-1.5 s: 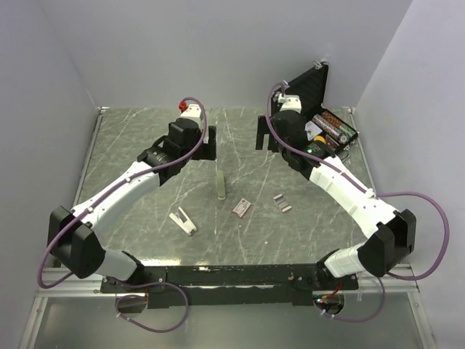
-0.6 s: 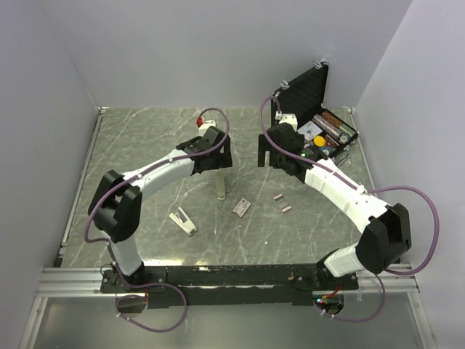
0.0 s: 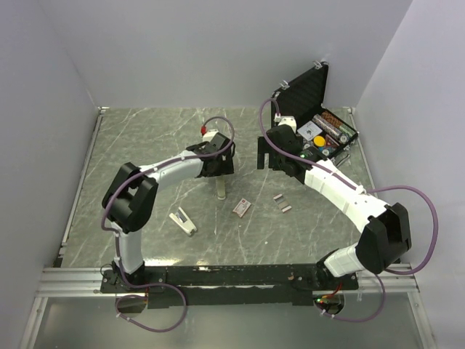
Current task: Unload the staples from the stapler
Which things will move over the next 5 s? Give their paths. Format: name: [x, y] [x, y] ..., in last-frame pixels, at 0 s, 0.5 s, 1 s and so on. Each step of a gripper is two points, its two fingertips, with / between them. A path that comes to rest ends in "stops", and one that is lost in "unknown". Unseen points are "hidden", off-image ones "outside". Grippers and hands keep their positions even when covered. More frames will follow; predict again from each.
pale green stapler: [221, 185] [221, 185] [221, 185] [219, 189] [223, 189] [227, 198] [225, 205] [226, 207] [223, 205] [221, 207] [218, 208]
robot's left gripper: [204, 174]/[226, 171] [211, 179]/[228, 178] [216, 177]/[225, 177] [215, 181]/[222, 181] [226, 176]/[232, 178] [233, 189]/[238, 193] [230, 195]/[232, 199] [232, 198]/[233, 202] [232, 194]/[233, 198] [230, 197]/[231, 201] [227, 197]/[228, 201]
robot's right gripper: [263, 161]/[288, 161] [264, 163]/[288, 162] [264, 163]/[288, 163] [263, 164]/[288, 163] [258, 168]/[282, 164] [249, 181]/[264, 169] [245, 184]/[246, 181] [239, 187]/[239, 187] [237, 193]/[237, 193] [235, 198]/[235, 198] [232, 202]/[232, 202]

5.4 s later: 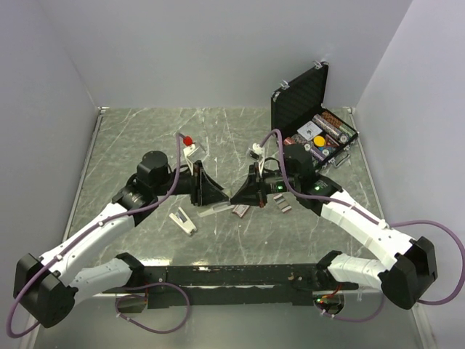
pale green stapler: [214, 204] [213, 186] [212, 182] [209, 176] [210, 174] [211, 168] [211, 169] [211, 176] [210, 186] [210, 194] [209, 196]
robot's left gripper: [226, 192]/[228, 196] [225, 173]/[227, 177] [223, 165]/[226, 169] [216, 160]/[220, 163] [216, 159]/[221, 161] [214, 151]/[220, 152] [215, 151]/[220, 152] [211, 151]/[216, 151] [212, 159]/[218, 159] [212, 166]/[218, 166] [211, 167]/[217, 166]
robot's right gripper: [230, 202]/[230, 202] [227, 213]/[227, 213] [228, 214]/[228, 214] [234, 184]/[234, 184] [223, 157]/[223, 157] [219, 161]/[219, 161] [214, 168]/[214, 168] [208, 170]/[208, 170] [207, 183]/[207, 183] [207, 190]/[207, 190] [208, 197]/[208, 197]

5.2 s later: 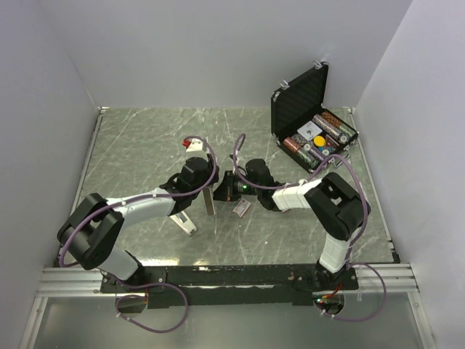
pale green stapler: [209, 196] [209, 191] [205, 180] [201, 173] [199, 165] [199, 170] [198, 160] [195, 150] [192, 148] [194, 153] [194, 153]
robot's left gripper: [211, 167]/[217, 167] [210, 162]/[216, 161] [203, 149]/[210, 148] [200, 142]/[206, 141] [200, 144]/[206, 143] [199, 154]/[206, 153] [201, 152]/[208, 151] [190, 139]/[196, 139] [190, 141]/[196, 140] [190, 147]/[198, 146] [180, 148]/[193, 145]
robot's right gripper: [209, 197]/[209, 197] [213, 194]/[213, 194] [224, 188]/[224, 188] [211, 204]/[211, 204] [201, 198]/[201, 198] [215, 178]/[215, 178] [232, 175]/[232, 175] [237, 183]/[237, 183] stops

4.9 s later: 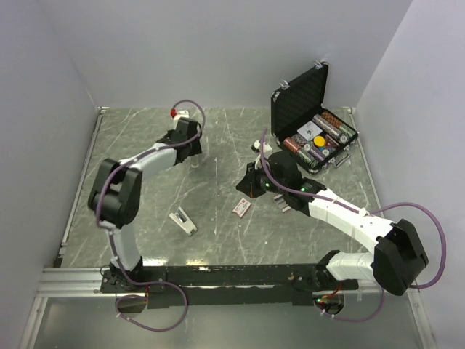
white stapler: [183, 221] [183, 221] [183, 221] [183, 221] [183, 221] [183, 221] [184, 220] [201, 210] [208, 186] [212, 174] [211, 174]
robot's left gripper: [182, 150]/[195, 148] [168, 180]/[182, 173] [162, 189]/[173, 179] [154, 185]/[165, 174] [150, 187]/[161, 178] [150, 190]/[162, 180] [151, 190]/[163, 181] [161, 188]/[173, 179] [183, 181]/[194, 173] [192, 176]/[202, 169] [197, 171]/[206, 164]
robot's right gripper: [236, 187]/[237, 187] [230, 191]/[235, 188] [200, 200]/[206, 195] [186, 211]/[193, 204] [183, 216]/[191, 209] [181, 217]/[186, 212] [184, 212]/[185, 212] [203, 199]/[204, 198] [211, 178]/[212, 178] [214, 165]/[215, 164] [211, 165]/[212, 164]

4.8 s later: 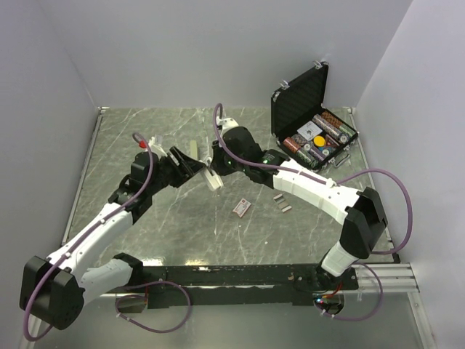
white stapler: [211, 174] [210, 174] [211, 174] [210, 179] [214, 195] [220, 214] [218, 216] [217, 208] [217, 204] [219, 207] [219, 210]
robot's left gripper: [195, 172]/[205, 165] [199, 169]/[205, 164] [202, 167]/[206, 164] [199, 169]/[205, 167] [211, 184]/[215, 186] [221, 202]/[223, 206] [221, 203]/[223, 208] [220, 201]/[222, 206] [222, 191]/[225, 195] [225, 196]/[228, 200] [227, 196]/[229, 201]
robot's right gripper: [212, 165]/[213, 165] [211, 164]/[212, 163] [211, 165]/[213, 164] [221, 160]/[232, 155] [231, 174]/[231, 174] [225, 189]/[225, 189] [228, 203]/[228, 203] [229, 209]/[229, 209] [229, 214]/[229, 214] [237, 195]/[237, 195] [235, 197]/[235, 197]

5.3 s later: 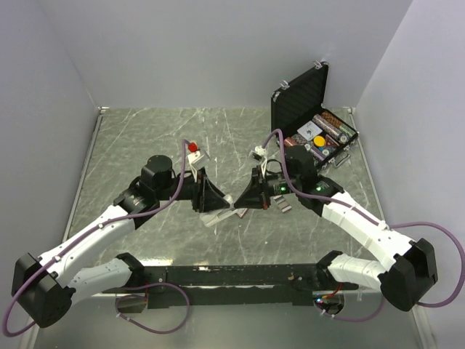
white stapler: [218, 211] [215, 211] [215, 209] [213, 199] [212, 190] [208, 190] [201, 196] [198, 200] [198, 198] [198, 192] [195, 185]
robot's left gripper: [227, 199]/[229, 204] [229, 197]/[231, 202] [231, 194]/[233, 199] [222, 179]/[227, 182] [217, 172]/[223, 173] [210, 167]/[216, 167] [200, 174]/[207, 173] [196, 175]/[203, 174] [198, 172]/[205, 171] [196, 163]/[203, 161] [189, 156]/[196, 154]
robot's right gripper: [234, 205]/[234, 205] [229, 217]/[229, 217] [225, 214]/[225, 214] [229, 191]/[229, 191] [214, 186]/[214, 186] [207, 188]/[207, 188] [200, 196]/[200, 196] [197, 200]/[197, 200] [198, 199]/[198, 199] [203, 190]/[203, 190] [212, 195]/[212, 195]

